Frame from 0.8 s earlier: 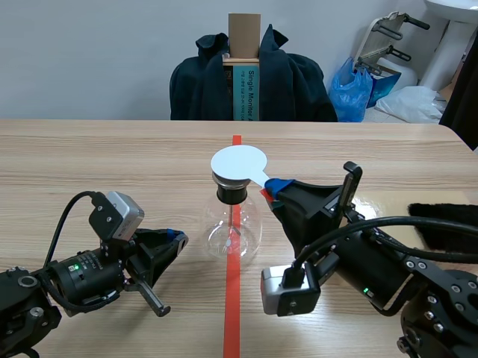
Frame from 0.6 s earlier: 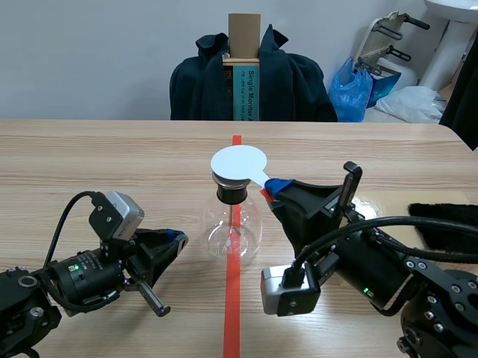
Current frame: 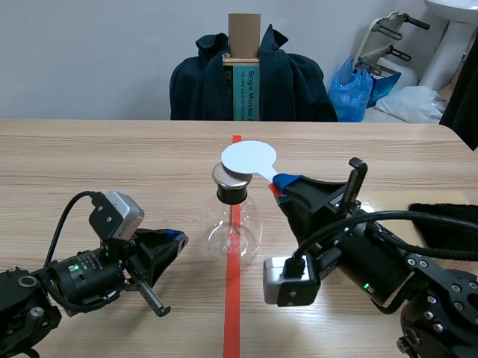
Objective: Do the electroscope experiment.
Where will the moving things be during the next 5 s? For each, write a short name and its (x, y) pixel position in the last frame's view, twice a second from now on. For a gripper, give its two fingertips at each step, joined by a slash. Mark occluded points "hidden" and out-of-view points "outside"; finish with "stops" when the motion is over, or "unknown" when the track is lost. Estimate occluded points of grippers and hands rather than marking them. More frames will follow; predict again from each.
white round paddle with red-taped handle: (254, 164) (294, 147) (266, 158) (248, 163) (272, 152) (293, 144) (264, 154) (243, 166) (249, 163) (287, 145) (318, 103)
robot's right gripper: (278, 182)/(278, 181) (312, 166)/(312, 165) (287, 177)/(287, 176) (271, 184)/(271, 183) (290, 172)/(290, 171) (314, 162)/(315, 161) (282, 177)/(282, 176) (266, 188)/(266, 187) (269, 185)/(270, 184) (306, 164)/(307, 163) (334, 140)/(334, 139)

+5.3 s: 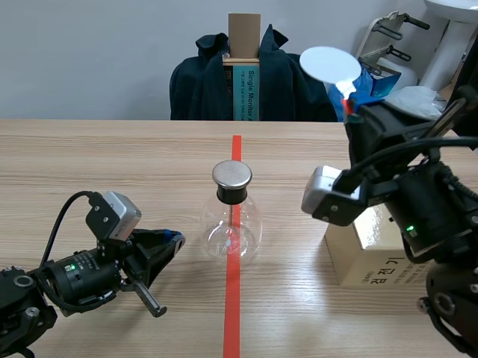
white round paddle with red-taped handle: (335, 75) (388, 39) (403, 139) (417, 240) (403, 222) (398, 233) stops
robot's left gripper: (180, 238)/(180, 238) (162, 230)/(162, 230) (132, 216)/(155, 250) (99, 213)/(149, 297) (87, 196)/(147, 293) (79, 189)/(142, 280) (67, 181)/(135, 263) (66, 174)/(135, 252) (66, 174)/(134, 252) (66, 173)/(135, 250) (66, 163)/(135, 240)
robot's right gripper: (353, 99)/(354, 98) (416, 66)/(418, 64) (428, 225)/(433, 219) (451, 261)/(455, 257) (434, 237)/(438, 233) (417, 258)/(464, 207) (438, 309)/outside outside (374, 173)/(459, 81) (323, 263)/(387, 186) (332, 271)/(402, 206)

